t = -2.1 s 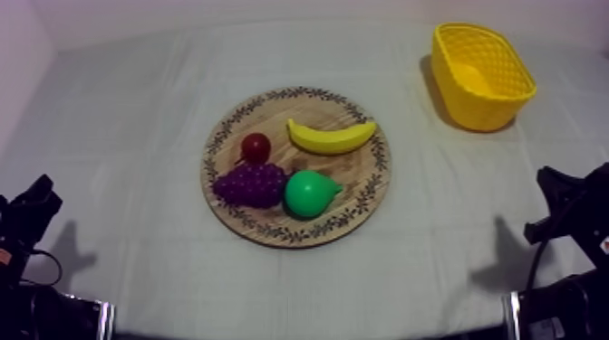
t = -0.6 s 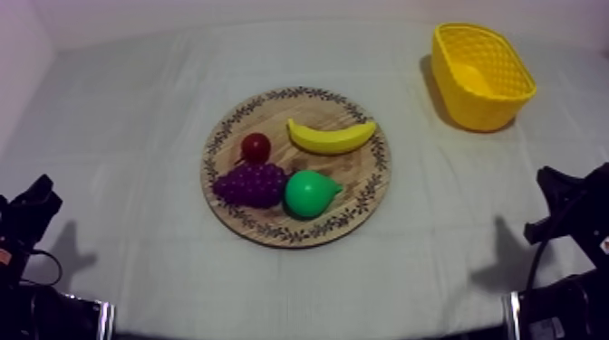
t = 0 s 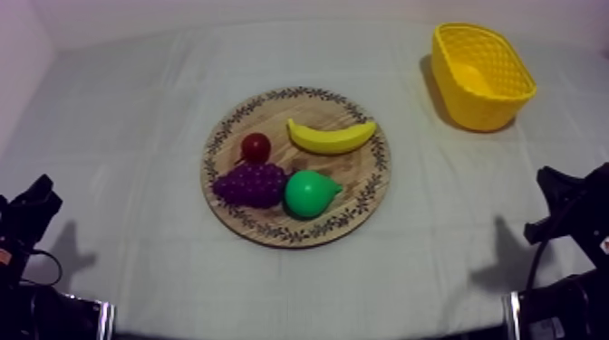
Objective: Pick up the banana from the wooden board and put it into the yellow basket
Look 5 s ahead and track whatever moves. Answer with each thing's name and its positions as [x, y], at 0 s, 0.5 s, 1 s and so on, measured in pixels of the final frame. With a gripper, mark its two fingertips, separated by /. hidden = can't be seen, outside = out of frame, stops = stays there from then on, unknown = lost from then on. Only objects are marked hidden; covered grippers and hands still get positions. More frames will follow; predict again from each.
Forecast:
robot's right gripper: [541, 173]/[542, 172] [541, 173]/[542, 172] [542, 174]/[542, 174] [558, 128]/[558, 128] [542, 82]/[543, 82] [497, 38]/[498, 38] [436, 30]/[437, 29] [394, 37]/[395, 36] [378, 69]/[394, 28] [364, 95]/[384, 34] [342, 115]/[356, 58]

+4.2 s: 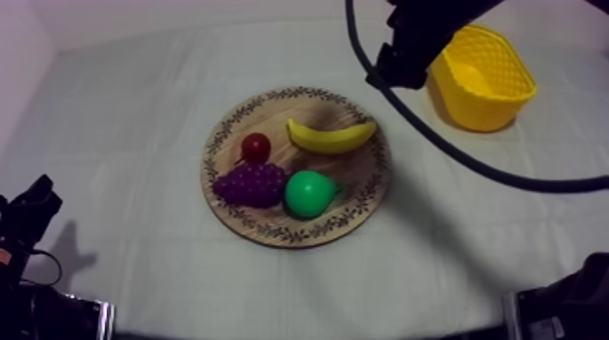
yellow banana: [331, 139] [331, 139] [331, 139] [331, 139] [332, 134] [343, 105] [385, 45] [449, 16] [491, 32] [495, 64] [489, 84]
robot's right gripper: [373, 82]/[395, 26] [355, 105]/[372, 44] [333, 125]/[346, 71] [328, 155]/[336, 110] [323, 160]/[328, 127] [327, 140]/[330, 124] [357, 46]/[368, 32] [421, 9]/[436, 3] [478, 19]/[493, 17] [475, 50]/[496, 46] [479, 52]/[507, 48]

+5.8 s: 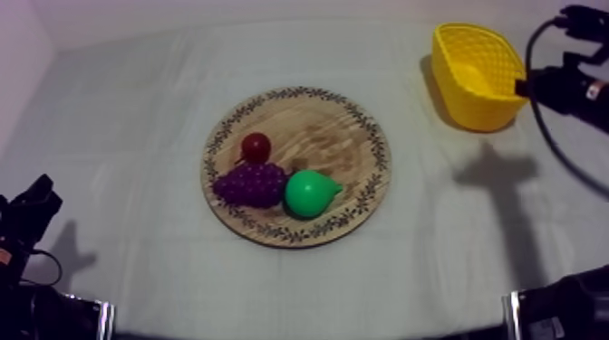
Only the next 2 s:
robot's right gripper: [532, 74]/[532, 74] [524, 137]/[525, 137] [530, 165]/[530, 165] [536, 174]/[538, 173] [537, 174]/[538, 174]

